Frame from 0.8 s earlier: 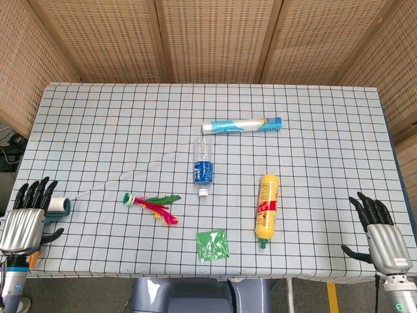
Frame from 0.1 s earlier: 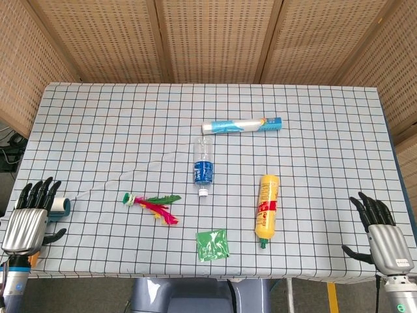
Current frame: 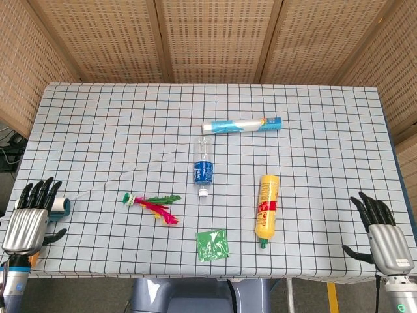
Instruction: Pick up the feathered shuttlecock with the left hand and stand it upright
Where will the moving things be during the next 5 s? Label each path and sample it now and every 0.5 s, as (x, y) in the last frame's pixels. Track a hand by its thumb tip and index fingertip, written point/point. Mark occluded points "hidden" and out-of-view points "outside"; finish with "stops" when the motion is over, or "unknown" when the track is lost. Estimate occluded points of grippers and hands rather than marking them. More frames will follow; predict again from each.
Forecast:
colorful feathered shuttlecock: (152, 207) (152, 207) (152, 207) (152, 207) (152, 207) (152, 207) (152, 206) (149, 199) (142, 185) (138, 178) (137, 178)
left robot hand: (66, 230)/(61, 181) (87, 226)/(95, 185) (112, 222)/(124, 194) (136, 219)/(148, 197) (149, 217)/(161, 199) (156, 216)/(167, 201) (157, 212)/(164, 201) (151, 203)/(158, 192) (138, 188)/(145, 175) (132, 182)/(137, 167) (130, 188)/(134, 163)
right robot hand: (343, 246)/(351, 198) (345, 245)/(355, 196) (346, 245)/(356, 196) (348, 245)/(359, 195) (349, 243)/(362, 194) (350, 243)/(363, 193) (349, 242)/(363, 193) (349, 242)/(363, 193) (348, 242)/(361, 193) (346, 243)/(358, 194) (346, 244)/(357, 194)

